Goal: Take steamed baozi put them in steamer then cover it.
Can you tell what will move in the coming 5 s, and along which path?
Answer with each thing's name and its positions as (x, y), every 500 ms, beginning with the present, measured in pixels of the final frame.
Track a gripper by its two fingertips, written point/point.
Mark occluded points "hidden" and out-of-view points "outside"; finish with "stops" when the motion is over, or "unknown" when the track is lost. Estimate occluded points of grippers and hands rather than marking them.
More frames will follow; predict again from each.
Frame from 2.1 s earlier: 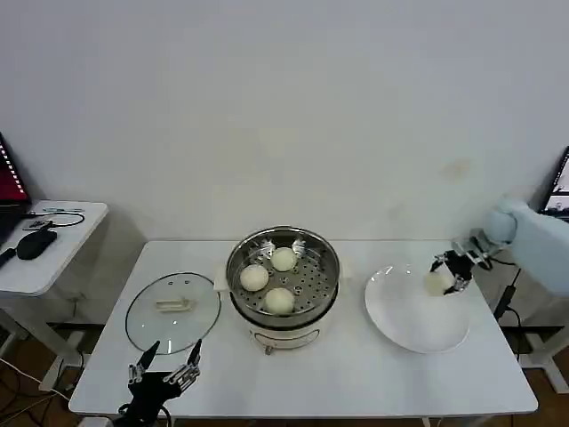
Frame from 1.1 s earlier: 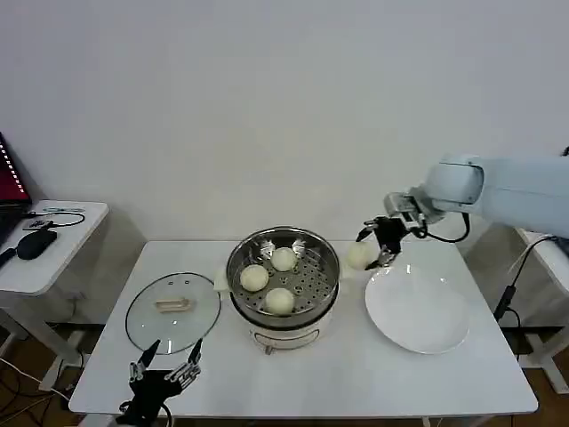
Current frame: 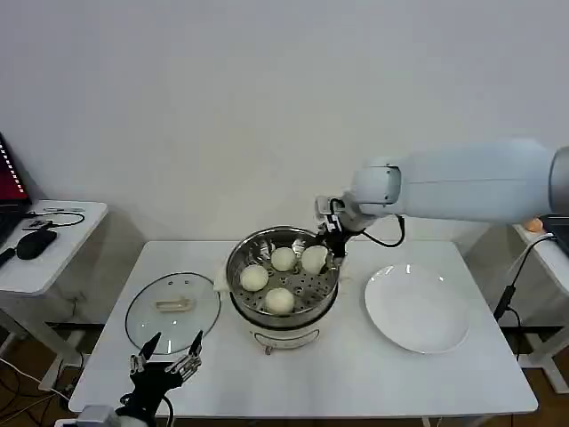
white baozi: (315, 260) (310, 266) (308, 272) (310, 276) stops
robot's left gripper: (162, 327)/(198, 325) (163, 327)/(199, 325) (163, 327)/(199, 325) (164, 327)/(200, 325) (161, 328)/(197, 325) (160, 331)/(196, 328) (159, 328)/(195, 325) (157, 325)/(193, 322) (146, 315)/(183, 313) (140, 311)/(176, 311) (123, 316)/(160, 323)
robot's right gripper: (317, 274)/(312, 248) (308, 279)/(305, 255) (310, 286)/(307, 261) (308, 285)/(306, 258) (300, 273)/(300, 245) (294, 257)/(298, 229) (303, 217)/(316, 191) (343, 190)/(365, 168) (373, 193)/(403, 178) (405, 240)/(437, 235) (415, 264)/(447, 260)

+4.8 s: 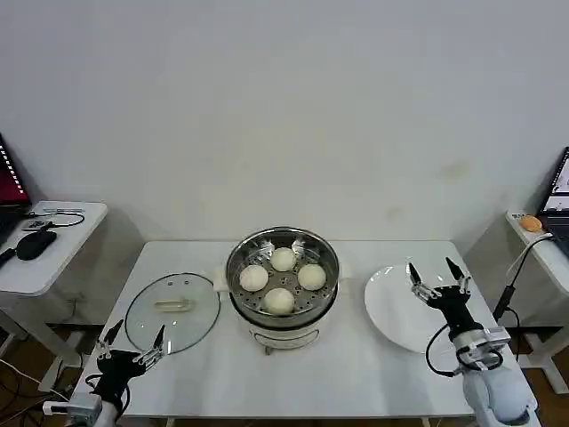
robot's left gripper: (129, 314)/(166, 318) (121, 314)/(155, 326) (131, 313)/(155, 331) (144, 312)/(158, 331) (152, 299)/(161, 318) (158, 296)/(165, 314) (163, 292)/(169, 310) (165, 286)/(172, 304) (171, 285)/(174, 292) (176, 294)/(176, 294) (174, 290)/(174, 290)
robot's right gripper: (414, 257)/(445, 253) (416, 271)/(448, 268) (414, 279)/(446, 275) (411, 283)/(442, 279) (415, 286)/(446, 282) (415, 291)/(446, 287) (414, 295)/(445, 291) (413, 299)/(444, 294) (415, 302)/(447, 297) (423, 299)/(455, 294) (424, 300)/(456, 295)

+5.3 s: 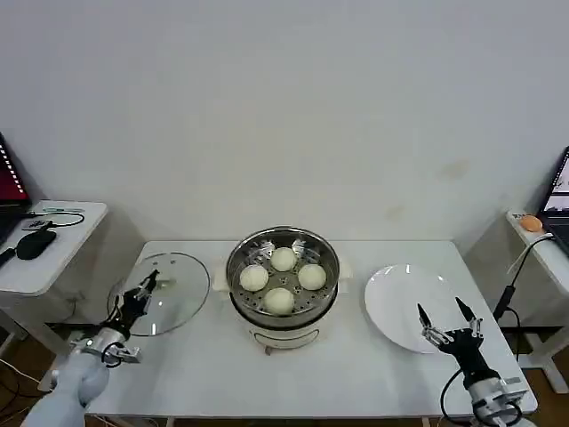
glass lid with cream handle: (158, 294) (146, 272) (148, 261) (164, 252) (195, 249) (222, 255) (246, 262) (261, 264) (275, 266) (280, 268) (282, 269)
robot's left gripper: (164, 278)/(164, 278) (148, 252)/(148, 252) (152, 239)/(152, 239) (166, 230)/(166, 230) (195, 224)/(195, 224) (225, 230)/(225, 230) (250, 238)/(250, 238) (267, 240)/(267, 240) (280, 240)/(280, 240) (286, 243)/(286, 243) (288, 244)/(288, 244)

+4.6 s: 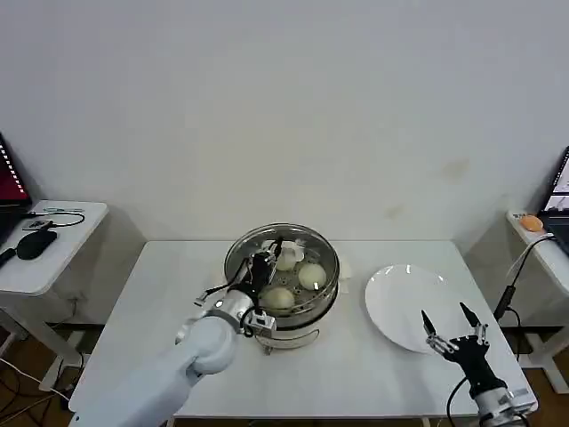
robot's left gripper: (287, 242)/(287, 242) (289, 244)/(289, 244) (290, 246)/(290, 246) (289, 235)/(291, 258) (286, 236)/(288, 259) (268, 227)/(278, 254) (221, 217)/(254, 240) (169, 246)/(202, 253) (152, 280)/(184, 282) (151, 290)/(182, 291) (150, 295)/(181, 296)
robot's right gripper: (426, 305)/(459, 299) (427, 306)/(460, 300) (428, 307)/(461, 300) (430, 308)/(463, 302) (431, 308)/(464, 302) (431, 308)/(465, 302) (427, 301)/(460, 294) (430, 301)/(462, 296) (438, 311)/(471, 308) (440, 319)/(472, 316) (441, 323)/(473, 321)

